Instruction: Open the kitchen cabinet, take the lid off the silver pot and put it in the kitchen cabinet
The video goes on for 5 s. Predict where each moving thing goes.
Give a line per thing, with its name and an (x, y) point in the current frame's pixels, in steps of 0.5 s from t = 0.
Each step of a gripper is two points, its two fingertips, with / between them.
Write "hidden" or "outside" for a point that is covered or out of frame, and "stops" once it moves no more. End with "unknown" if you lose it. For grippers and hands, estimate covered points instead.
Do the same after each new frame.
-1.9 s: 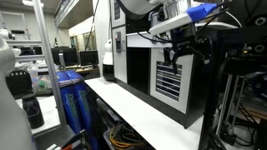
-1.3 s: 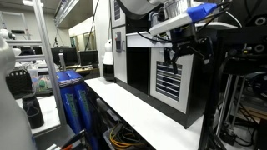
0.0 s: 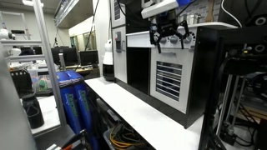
gripper: (182, 48)/(161, 53) (177, 39)/(157, 44) (166, 46)/(149, 49) (163, 60)/(150, 64) (164, 59)/(154, 66) (165, 56)/(156, 64) (164, 53)/(155, 61) (166, 50)/(158, 59) (166, 50)/(158, 59) (166, 52)/(157, 61) (166, 52)/(156, 61)

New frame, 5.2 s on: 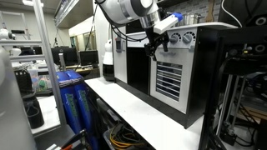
grey cabinet door with window: (169, 77) (169, 77) (169, 77) (167, 78) (166, 78) (165, 78) (164, 79) (163, 79) (162, 80) (161, 81) (159, 82)
gripper: (166, 52)/(156, 60) (165, 52)/(155, 60) (165, 52)/(155, 60) (164, 57)/(153, 64) (164, 57)/(152, 64) (163, 57)/(151, 63) (162, 57)/(150, 63) (162, 57)/(149, 63) (162, 57)/(148, 63) (161, 58)/(149, 62) (162, 59)/(152, 63)

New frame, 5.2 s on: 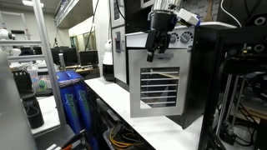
gripper: (160, 59)/(151, 62) (159, 59)/(150, 61) (159, 59)/(150, 61) (159, 59)/(153, 62) (162, 60)/(161, 63) (161, 60)/(165, 62) (159, 58)/(165, 60) (158, 54)/(163, 57) (153, 33)/(158, 35) (153, 33)/(157, 36) (150, 50)/(152, 54)

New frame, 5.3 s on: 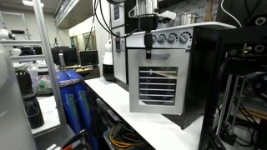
grey cabinet door with window: (158, 81) (158, 81) (158, 83) (160, 86) (163, 88) stops
gripper: (148, 55)/(149, 58) (149, 58)/(148, 60) (149, 58)/(146, 58) (152, 56)/(149, 53) (156, 56)/(152, 52) (158, 46)/(155, 41) (164, 27)/(154, 26) (172, 15)/(157, 18) (179, 4)/(163, 11) outside outside

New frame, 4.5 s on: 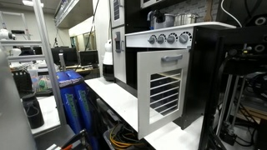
gripper: outside outside (188, 2)/(187, 3) (188, 2)/(186, 2) (188, 2)/(186, 2) (194, 3)/(195, 4) (191, 5)/(194, 5) (186, 6)/(189, 5) (187, 11)/(190, 10) (186, 14)/(189, 13) (183, 15)/(187, 13)

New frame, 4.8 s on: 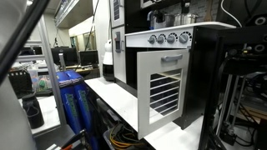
gripper: (184, 15)/(187, 14) (182, 13)/(186, 10) (183, 15)/(188, 12) (184, 17)/(188, 15) (184, 17)/(188, 15) (184, 13)/(188, 11) (184, 8)/(188, 5) (175, 2)/outside outside outside (162, 0)/outside

